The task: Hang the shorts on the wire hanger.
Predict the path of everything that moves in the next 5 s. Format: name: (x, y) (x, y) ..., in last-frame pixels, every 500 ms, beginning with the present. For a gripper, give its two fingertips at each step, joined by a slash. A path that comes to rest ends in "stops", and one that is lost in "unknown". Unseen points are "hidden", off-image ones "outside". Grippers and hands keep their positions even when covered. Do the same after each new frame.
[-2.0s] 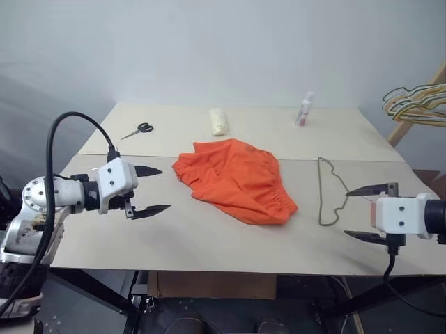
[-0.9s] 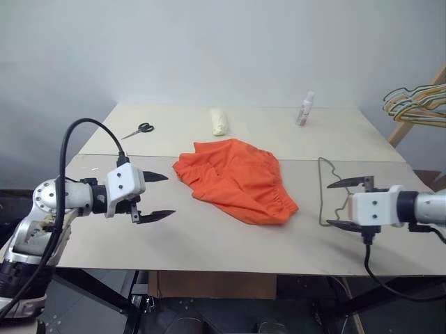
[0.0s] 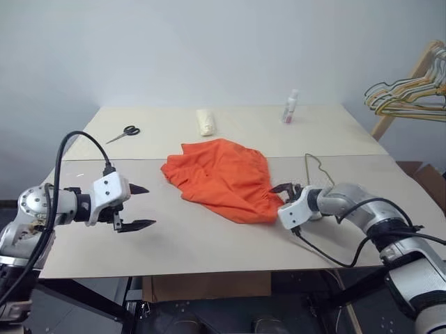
orange shorts: (224, 180) (222, 180) (217, 180) (217, 180) (217, 180) (211, 186) (210, 180) (222, 142) (226, 115) (222, 187) (209, 208)
green wire hanger: (323, 186) (321, 186) (316, 184) (316, 184) (316, 184) (316, 184) (320, 184) (324, 184) (317, 182) (312, 182) (323, 186)
left gripper: (149, 191)/(156, 221) (164, 176)/(169, 203) (171, 183)/(177, 209) (176, 188)/(179, 204) (179, 194)/(180, 197) (151, 211)/(151, 214) (144, 196)/(145, 199) (174, 102)/(176, 104) (139, 95)/(141, 98) (136, 230)/(136, 233) (130, 275)/(129, 282)
right gripper: (270, 191)/(275, 214) (270, 205)/(272, 211) (268, 205)/(270, 209) (267, 205)/(268, 209) (267, 205)/(268, 208) (269, 211)/(270, 214) (273, 186)/(275, 189) (282, 101)/(284, 103) (298, 99)/(300, 102) (272, 208)/(273, 211) (273, 226)/(277, 233)

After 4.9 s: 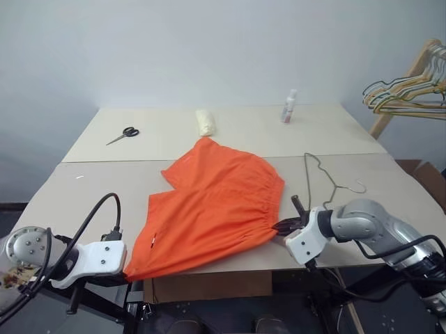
orange shorts: (209, 207) (209, 212) (208, 212) (206, 212) (203, 213) stops
green wire hanger: (323, 186) (323, 186) (321, 185) (319, 183) (315, 182) (316, 183) (311, 170) (302, 148) (293, 126) (255, 90) (243, 96)
left gripper: (128, 277)/(129, 280) (137, 265)/(132, 290) (180, 187)/(185, 225) (198, 187)/(202, 225) (199, 190)/(203, 228) (200, 189)/(205, 228) (204, 178)/(211, 210) (208, 158)/(221, 181) (212, 139)/(230, 151) (231, 111)/(251, 106) (231, 99)/(239, 96)
right gripper: (272, 226)/(273, 230) (278, 227)/(290, 247) (307, 170)/(290, 187) (303, 186)/(285, 194) (311, 199)/(296, 202) (314, 206)/(307, 209) (311, 197)/(307, 199) (303, 179)/(300, 182) (296, 161)/(293, 164) (265, 145)/(261, 148) (256, 152)/(253, 155)

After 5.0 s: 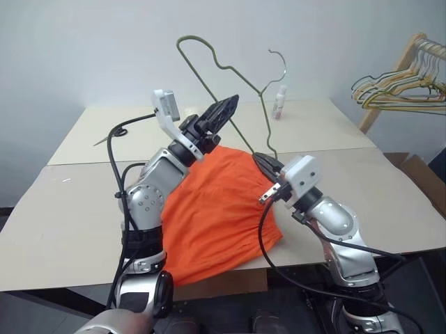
green wire hanger: (242, 97) (241, 96) (215, 85) (218, 88) (219, 89) (240, 85) (305, 167) (337, 221) (324, 228) (308, 220) (294, 210)
left gripper: (231, 98)/(238, 95) (233, 96)/(235, 97) (199, 87)/(201, 88) (197, 90)/(200, 91) (197, 92)/(200, 94) (218, 131)/(222, 142) (214, 190)/(219, 220) (216, 204)/(215, 238) (214, 209)/(213, 242) (213, 211)/(212, 244) (211, 213)/(209, 246)
right gripper: (255, 152)/(252, 155) (260, 151)/(255, 157) (274, 169)/(270, 185) (249, 181)/(250, 196) (237, 180)/(236, 190) (243, 177)/(243, 180) (305, 227)/(305, 230) (344, 271)/(345, 274) (338, 276)/(338, 278) (323, 266)/(323, 268) (308, 251)/(309, 254)

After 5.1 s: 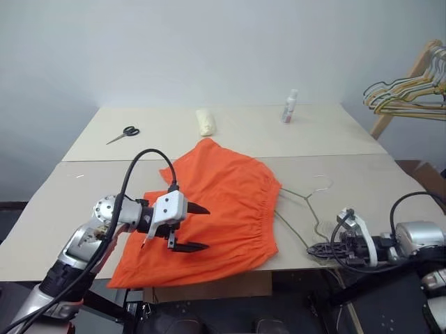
orange shorts: (202, 216) (202, 216) (203, 214) (207, 213) (195, 215) (192, 219) (190, 222) (189, 222) (186, 222) (183, 221) (195, 219)
green wire hanger: (292, 208) (288, 201) (282, 191) (276, 175) (258, 170) (246, 167) (241, 168) (238, 165) (235, 161) (231, 155) (226, 152)
left gripper: (210, 213)/(209, 246) (213, 212)/(213, 246) (213, 210)/(213, 244) (213, 152)/(222, 184) (221, 127)/(216, 161) (225, 141)/(215, 170) (215, 160)/(214, 168) (210, 161)/(210, 164) (206, 157)/(207, 160) (201, 152)/(202, 155) (196, 150)/(197, 152)
right gripper: (307, 249)/(307, 252) (300, 241)/(300, 244) (291, 228)/(291, 231) (289, 221)/(290, 223) (285, 211)/(286, 213) (278, 202)/(279, 205) (276, 202)/(277, 205) (272, 206)/(269, 209) (264, 212)/(257, 217) (254, 221)/(242, 225) (267, 213)/(260, 216)

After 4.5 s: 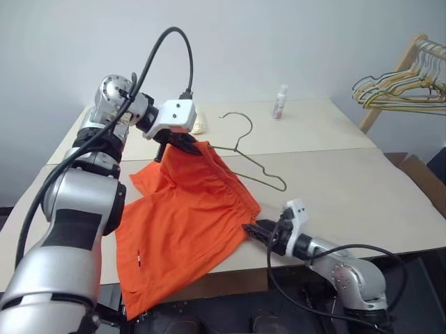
orange shorts: (183, 221) (195, 219) (208, 218) (222, 225) (242, 204) (244, 193) (245, 196) (247, 200) (249, 201) (263, 197) (325, 186)
green wire hanger: (231, 155) (226, 152) (221, 150) (220, 164) (226, 161) (238, 149) (238, 150) (240, 155) (244, 152) (275, 140) (373, 129)
left gripper: (201, 152)/(202, 155) (196, 150)/(197, 152) (191, 147)/(191, 150) (189, 157)/(190, 160) (192, 152)/(193, 154) (203, 141)/(203, 143) (205, 144)/(206, 147) (206, 149)/(207, 152) (210, 145)/(210, 148) (207, 102)/(213, 135) (215, 109)/(225, 142)
right gripper: (254, 221)/(242, 225) (267, 213)/(260, 216) (279, 204)/(278, 207) (293, 203)/(293, 206) (300, 155)/(300, 159) (283, 143)/(283, 147) (280, 148)/(274, 168) (273, 153)/(272, 171) (276, 166)/(276, 170) (305, 166)/(305, 169) (381, 147)/(381, 150)

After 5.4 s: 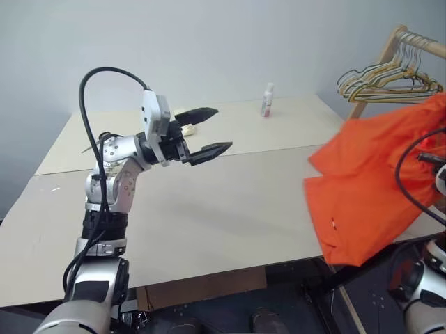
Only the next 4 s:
orange shorts: (380, 177) (404, 180) (408, 185) (408, 187) (407, 189) (406, 191) (404, 192) (406, 199) (409, 208)
left gripper: (219, 111)/(233, 143) (229, 112)/(247, 143) (232, 113)/(250, 145) (236, 116)/(252, 149) (239, 118)/(255, 154) (241, 120)/(256, 154) (239, 120)/(255, 154) (213, 132)/(230, 161) (195, 143)/(214, 168)
right gripper: outside outside outside outside outside outside outside (351, 125)/(321, 140) (337, 137)/(309, 154)

